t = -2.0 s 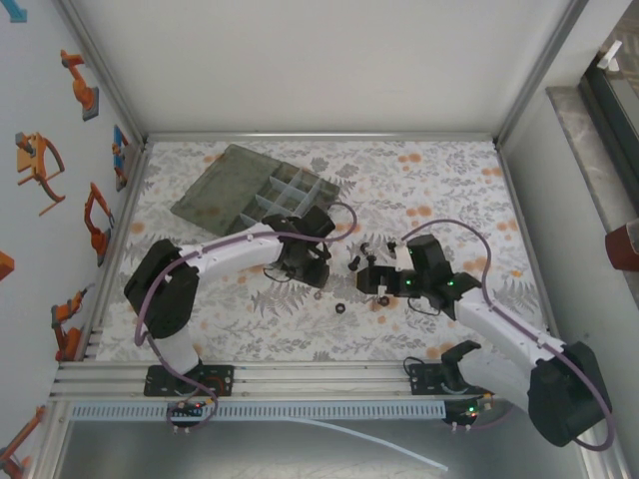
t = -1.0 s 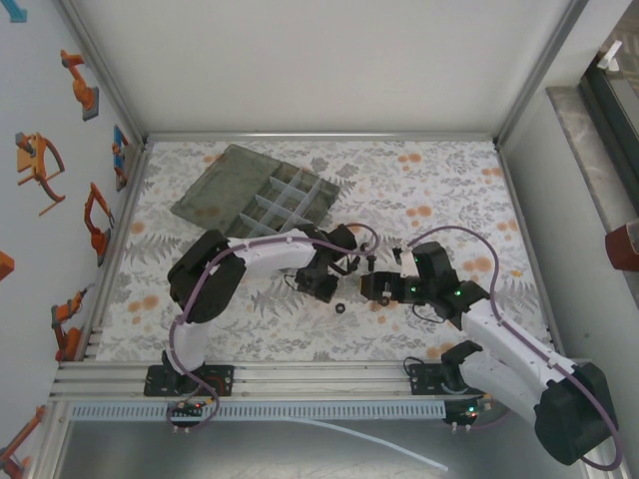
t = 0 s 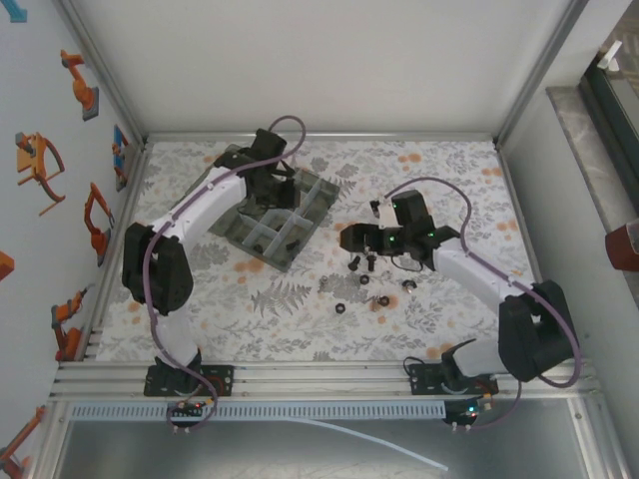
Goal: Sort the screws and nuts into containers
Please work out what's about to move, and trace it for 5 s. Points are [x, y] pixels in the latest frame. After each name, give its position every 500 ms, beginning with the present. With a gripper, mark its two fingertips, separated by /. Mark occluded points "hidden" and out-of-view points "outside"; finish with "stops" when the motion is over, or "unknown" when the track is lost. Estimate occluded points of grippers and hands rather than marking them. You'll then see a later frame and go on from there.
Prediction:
robot's left gripper: [290, 203]/[294, 203] [290, 175]/[294, 175] [299, 181]/[303, 182] [297, 181]/[307, 182] [337, 245]/[351, 249] [348, 256]/[361, 260] [347, 263]/[358, 267] [354, 260]/[358, 261] [316, 220]/[320, 220] [286, 241]/[290, 242] [281, 243]/[288, 245]
robot's right gripper: [340, 240]/[365, 244] [343, 220]/[368, 225] [337, 218]/[361, 224] [341, 219]/[365, 225] [367, 271]/[393, 277] [373, 280]/[400, 285] [374, 283]/[401, 288] [367, 266]/[394, 272] [358, 243]/[384, 250] [335, 239]/[360, 246] [346, 243]/[373, 248]

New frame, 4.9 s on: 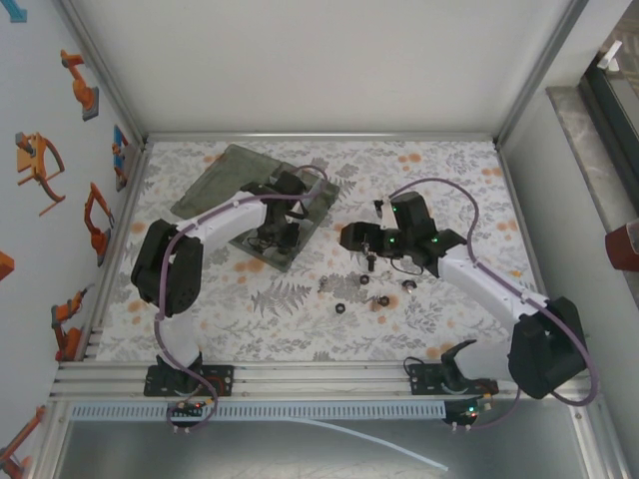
black screw: [371, 262] hidden [371, 262] [371, 262] [370, 263] [344, 253] [310, 240] hidden hidden [294, 233] [294, 233]
robot's left gripper: [282, 244]/[286, 245] [294, 232]/[306, 235] [352, 239]/[367, 241] [368, 253]/[382, 255] [368, 260]/[374, 261] [336, 231]/[342, 231] [291, 226]/[297, 226] [289, 227]/[297, 227] [303, 230]/[319, 233] [329, 296]/[346, 305] [332, 304]/[347, 312]
robot's right gripper: [342, 239]/[368, 245] [358, 257]/[386, 260] [372, 276]/[401, 279] [374, 281]/[403, 285] [374, 282]/[403, 286] [367, 278]/[394, 283] [339, 248]/[365, 254] [335, 248]/[361, 253] [347, 258]/[373, 261] [367, 299]/[392, 303] [370, 303]/[395, 307]

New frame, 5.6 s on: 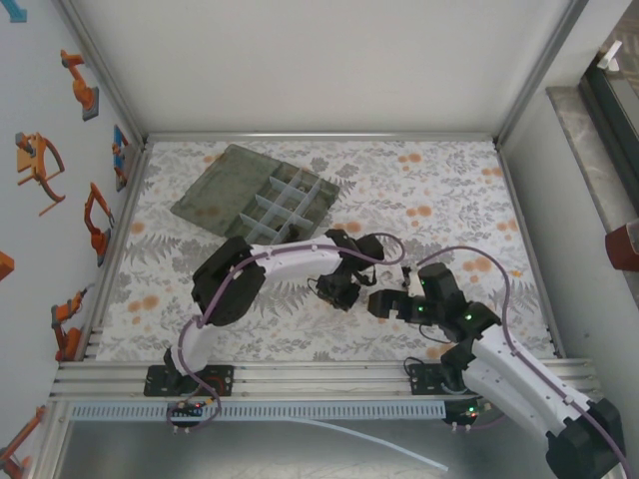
robot's left gripper: [334, 301]/[340, 305] [283, 256]/[290, 257] [253, 237]/[260, 237] [252, 236]/[263, 237] [275, 234]/[288, 236] [314, 266]/[328, 271] [316, 274]/[329, 278] [321, 278]/[328, 281] [317, 218]/[324, 218] [292, 179]/[298, 178] [301, 179]/[306, 179]
robot's right gripper: [368, 303]/[394, 308] [338, 270]/[363, 272] [306, 260]/[331, 259] [308, 260]/[334, 258] [332, 280]/[359, 277] [347, 298]/[373, 297] [348, 299]/[375, 297] [349, 299]/[376, 298] [359, 255]/[386, 258] [355, 224]/[382, 228] [352, 219]/[376, 224]

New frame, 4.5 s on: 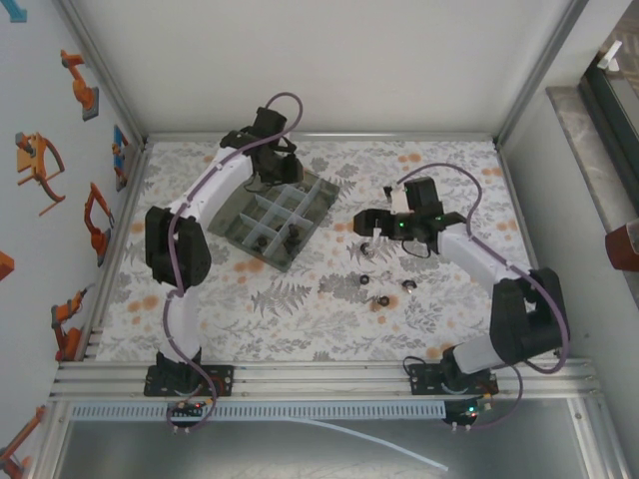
robot's left gripper: [292, 179]/[298, 178] [301, 179]/[306, 179] [299, 177]/[305, 177] [298, 176]/[304, 177] [289, 181]/[294, 182] [302, 185]/[307, 187] [307, 184]/[312, 187] [297, 174]/[302, 175] [292, 171]/[297, 171] [303, 155]/[308, 155] [302, 177]/[307, 177]
robot's right gripper: [355, 224]/[382, 228] [352, 219]/[376, 224] [353, 206]/[377, 213] [355, 207]/[380, 215] [357, 203]/[381, 211] [350, 192]/[374, 201] [356, 195]/[381, 203] [361, 207]/[389, 210] [356, 213]/[383, 220] [359, 203]/[387, 206] [360, 206]/[389, 213]

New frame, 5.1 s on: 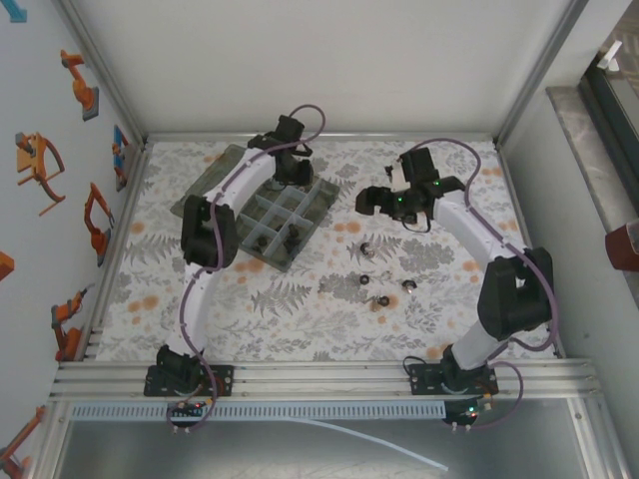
small black screw: [364, 246] [364, 246] [364, 246] [364, 246] [364, 247] [360, 247] [352, 247] [345, 248] [343, 244] hidden hidden
robot's left gripper: [302, 181]/[308, 181] [300, 176]/[314, 177] [352, 210]/[365, 212] [362, 242]/[372, 244] [362, 244]/[371, 246] [360, 244]/[365, 245] [348, 240]/[357, 243] [343, 246]/[351, 249] [342, 244]/[343, 244] [333, 194]/[333, 194] [297, 205]/[297, 205]
robot's right gripper: [359, 207]/[388, 214] [360, 209]/[389, 215] [380, 248]/[409, 255] [385, 261]/[415, 268] [385, 263]/[415, 269] [384, 262]/[414, 269] [383, 252]/[411, 260] [390, 238]/[416, 248] [392, 224]/[418, 232] [391, 204]/[417, 208] [380, 193]/[402, 198]

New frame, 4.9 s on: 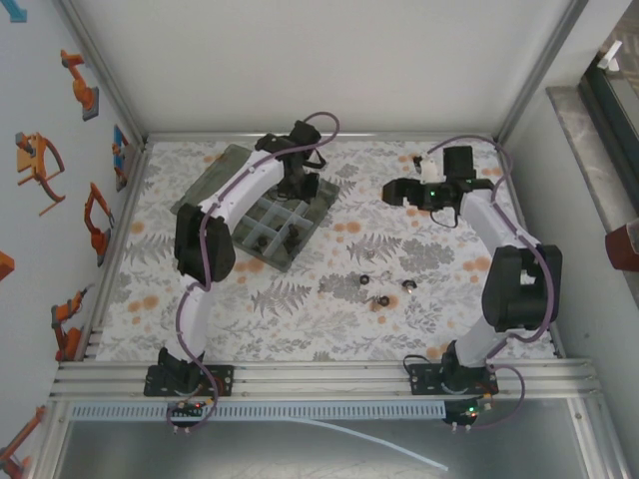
robot's left gripper: [305, 197]/[305, 197] [274, 210]/[275, 210] [270, 214]/[274, 213] [276, 208]/[287, 208] [317, 239]/[330, 243] [355, 260]/[369, 264] [361, 275]/[371, 279] [362, 277]/[368, 279] [340, 233]/[346, 234] [263, 234]/[270, 234] [254, 240]/[261, 240]
robot's right gripper: [383, 195]/[406, 199] [368, 195]/[390, 200] [365, 198]/[388, 203] [373, 214]/[398, 219] [382, 264]/[407, 268] [389, 266]/[414, 270] [391, 268]/[416, 271] [391, 268]/[418, 271] [386, 269]/[412, 272] [366, 250]/[389, 250] [356, 251]/[379, 250]

